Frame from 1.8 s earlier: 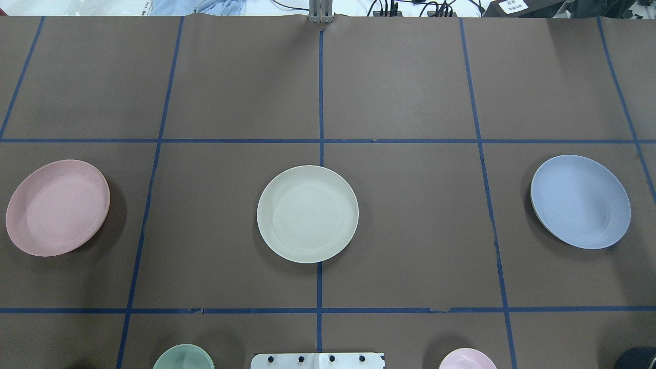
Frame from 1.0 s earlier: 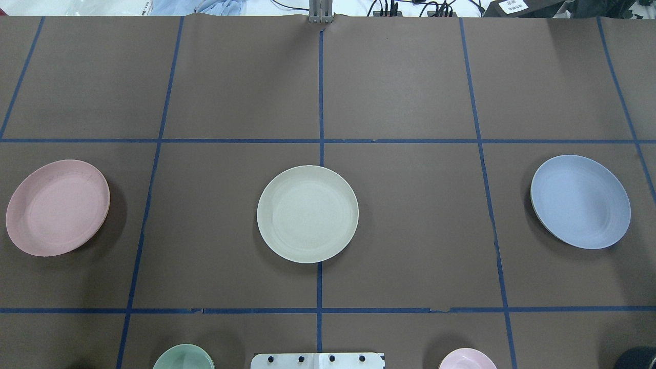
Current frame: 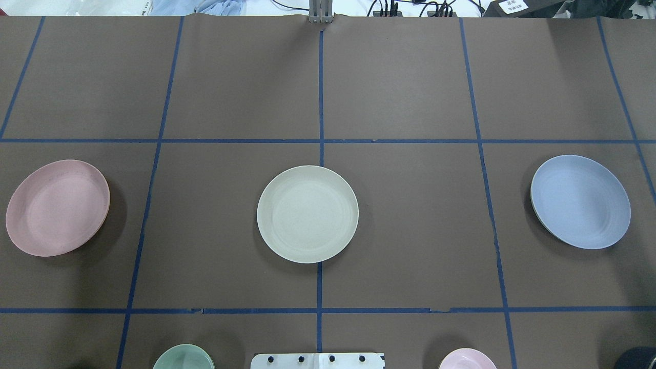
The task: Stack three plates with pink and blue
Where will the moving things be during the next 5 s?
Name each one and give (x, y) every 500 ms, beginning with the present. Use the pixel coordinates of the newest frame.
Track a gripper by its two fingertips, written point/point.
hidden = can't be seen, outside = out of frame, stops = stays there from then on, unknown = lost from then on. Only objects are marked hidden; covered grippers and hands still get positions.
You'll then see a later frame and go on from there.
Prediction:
pink plate: (57, 207) (57, 207) (57, 207) (57, 207) (60, 208) (79, 211) (114, 183) (164, 160) (280, 166) (307, 188) (309, 200)
robot's left gripper: outside outside outside/(22, 161) (10, 167)/(38, 178) (36, 180)/(51, 187) (54, 186)/(54, 187) (69, 170)/(70, 171) (135, 139)/(136, 139) (232, 155)/(233, 155) (263, 179)/(264, 179) (263, 187)/(264, 187)

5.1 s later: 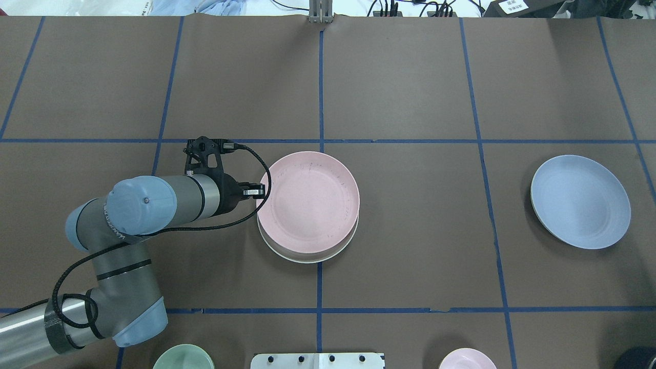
blue plate: (580, 202) (580, 202) (580, 202) (580, 202) (576, 202) (572, 203) (568, 203) (511, 163) (440, 147) (336, 190) (312, 201)
robot's left gripper: (261, 187)/(265, 187) (244, 182)/(271, 187) (193, 151)/(225, 165) (179, 149)/(211, 165) (179, 149)/(211, 165) (179, 149)/(211, 165) (179, 149)/(211, 165) (178, 149)/(210, 165) (159, 138)/(191, 154) (113, 117)/(145, 138) (111, 116)/(143, 137)
robot's right gripper: outside outside (652, 179)/outside (624, 198)/outside (618, 205)/(645, 204) (620, 207)/(636, 207) (613, 197)/(615, 197) (561, 160)/(562, 160) (453, 153)/(454, 153) (380, 189)/(382, 189) (362, 198)/(363, 199)

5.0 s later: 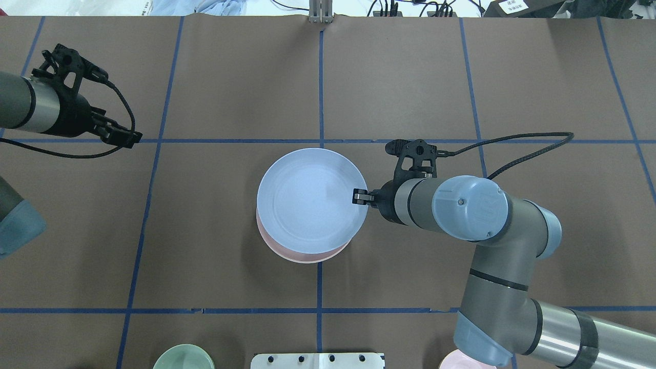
robot's left gripper: (111, 116)/(143, 137) (113, 116)/(145, 137) (113, 116)/(145, 137) (89, 125)/(122, 143) (14, 117)/(49, 132) outside outside outside outside outside outside
robot's right gripper: (362, 198)/(364, 199) (356, 196)/(360, 196) (351, 182)/(387, 186) (430, 128)/(470, 125) (587, 115)/(623, 101) outside outside outside stops

